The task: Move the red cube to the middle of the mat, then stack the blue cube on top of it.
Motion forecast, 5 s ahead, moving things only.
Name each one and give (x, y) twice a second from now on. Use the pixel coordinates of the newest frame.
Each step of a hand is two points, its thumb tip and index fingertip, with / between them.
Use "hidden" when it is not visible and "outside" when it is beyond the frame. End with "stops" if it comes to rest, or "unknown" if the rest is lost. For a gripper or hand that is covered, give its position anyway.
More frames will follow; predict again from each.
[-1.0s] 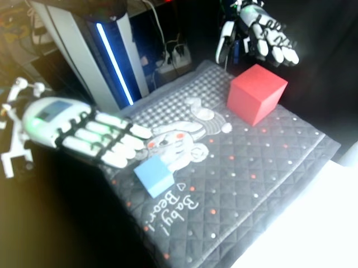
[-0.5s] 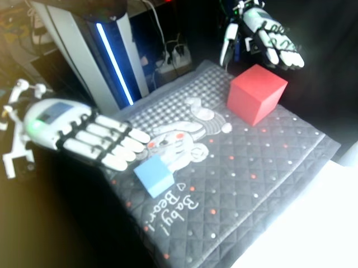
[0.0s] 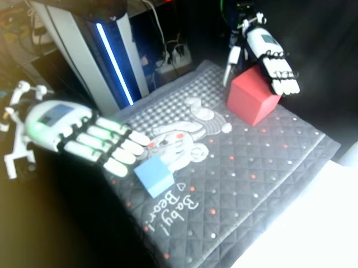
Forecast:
red cube: (257, 94) (251, 94) (234, 96) (217, 108) (208, 117) (202, 123) stops
blue cube: (154, 176) (154, 176) (154, 176) (154, 176) (154, 176) (154, 176) (154, 176) (154, 172) (153, 152) (176, 88) (196, 96)
left robot hand: (106, 141)/(148, 142) (106, 141)/(147, 143) (107, 142)/(149, 143) (108, 143)/(149, 144) (107, 144)/(147, 148) (109, 147)/(151, 155) (127, 159)/(174, 171) (135, 166)/(183, 177) (133, 150)/(178, 146) (154, 102)/(216, 60) (176, 104)/(244, 58)
right robot hand: (225, 85)/(279, 94) (225, 92)/(269, 107) (210, 88)/(246, 109) (192, 89)/(220, 122) (185, 83)/(218, 111) (187, 74)/(232, 90) (213, 61)/(272, 55) (218, 60)/(280, 44) (222, 60)/(281, 44) (228, 61)/(290, 45) (230, 60)/(290, 46)

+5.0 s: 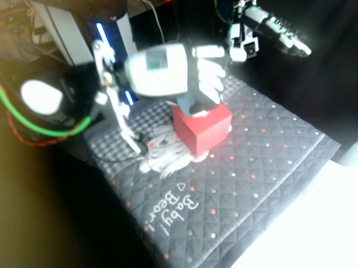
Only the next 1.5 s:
blue cube: (196, 96) (207, 97) (215, 102) (223, 107)
left robot hand: (176, 104)/(244, 58) (181, 103)/(242, 76) (176, 102)/(239, 80) (168, 100)/(236, 82)

